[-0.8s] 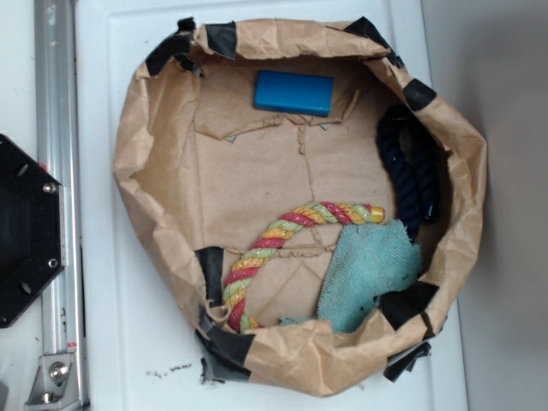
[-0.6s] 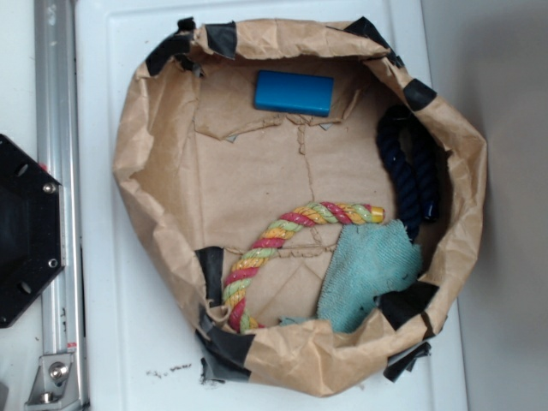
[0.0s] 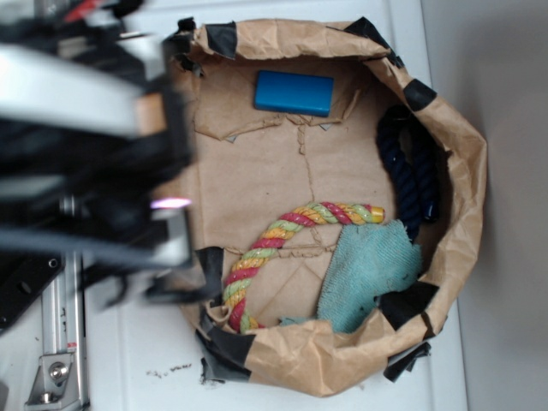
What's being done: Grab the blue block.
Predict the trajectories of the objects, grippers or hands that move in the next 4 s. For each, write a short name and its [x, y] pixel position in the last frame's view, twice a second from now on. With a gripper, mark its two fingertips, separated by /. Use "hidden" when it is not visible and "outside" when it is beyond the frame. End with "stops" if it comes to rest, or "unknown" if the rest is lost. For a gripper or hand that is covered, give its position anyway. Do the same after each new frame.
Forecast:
blue block: [294, 93] [294, 93] [294, 93] [294, 93] [294, 93] [294, 93] [295, 99] [296, 107] [296, 111]
robot's right gripper: [154, 109]/[167, 235] [277, 93]/[274, 188] [275, 94]/[264, 178] [289, 58]/[280, 139] [306, 50]/[296, 127] [313, 46]/[304, 120] [314, 52]/[304, 123] [316, 73]/[307, 125] [335, 93]/[329, 166]

